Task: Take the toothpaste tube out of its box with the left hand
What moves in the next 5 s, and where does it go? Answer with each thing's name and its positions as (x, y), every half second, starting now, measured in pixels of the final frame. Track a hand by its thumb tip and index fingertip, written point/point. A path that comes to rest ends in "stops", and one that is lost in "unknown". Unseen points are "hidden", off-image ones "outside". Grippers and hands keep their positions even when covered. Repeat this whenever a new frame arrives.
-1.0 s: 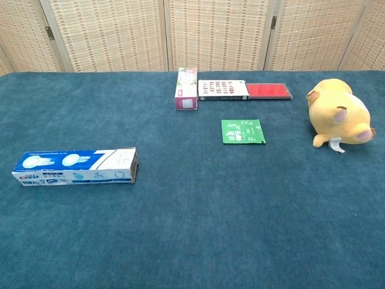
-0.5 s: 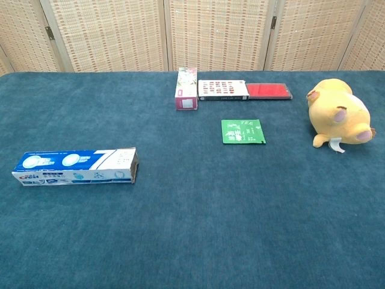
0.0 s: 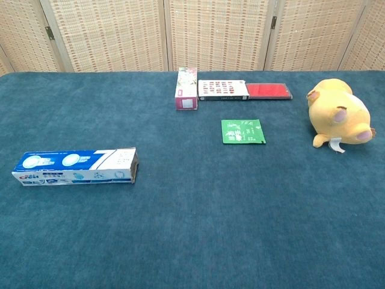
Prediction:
blue and white toothpaste box: (76, 167) (76, 167) (76, 167) (76, 167) (76, 167) (77, 166) (81, 166) (92, 158) (87, 125) (79, 101) (78, 85)
left robot hand: outside (0, 184)/(23, 140) (4, 184)/(26, 140) (14, 185)/(35, 142) (24, 183)/(43, 147) (30, 179)/(44, 152) (34, 177)/(46, 152) (44, 158)/(58, 132) (38, 116)/(57, 87) (30, 83)/(54, 54) (29, 60)/(57, 32)

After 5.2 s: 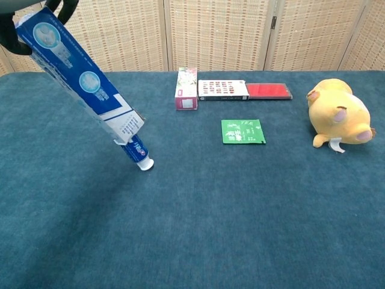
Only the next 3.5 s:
blue and white toothpaste box: (79, 78) (52, 36) (56, 38) (80, 64) (91, 113) (92, 156) (90, 172) (88, 173)
blue and white toothpaste tube: (124, 134) (123, 131) (111, 140) stops
left robot hand: (31, 51)/(60, 23) outside outside (29, 91)/(41, 66) (34, 120)/(50, 94) (32, 146)/(55, 106) (22, 140)/(49, 84) outside

